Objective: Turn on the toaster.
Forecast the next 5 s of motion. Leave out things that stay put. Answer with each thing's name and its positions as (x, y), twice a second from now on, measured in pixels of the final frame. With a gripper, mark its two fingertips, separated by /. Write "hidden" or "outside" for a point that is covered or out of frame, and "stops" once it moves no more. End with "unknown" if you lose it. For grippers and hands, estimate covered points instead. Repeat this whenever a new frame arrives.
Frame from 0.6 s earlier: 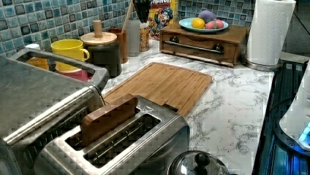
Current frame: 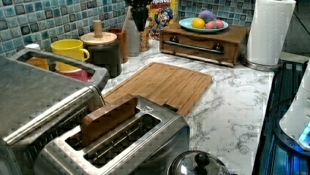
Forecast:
brown toast slice: (110, 123) (110, 123) (110, 123) (110, 123) (110, 123) (110, 123) (110, 123) (109, 131) (108, 140) stops
black robot gripper: (140, 31)/(142, 30) (142, 43)/(144, 41) (144, 54)/(146, 52) (158, 72)/(160, 70) (173, 87)/(175, 85) (173, 92)/(175, 90) (170, 101)/(172, 99) (170, 117)/(172, 115) (167, 129)/(169, 127) stops

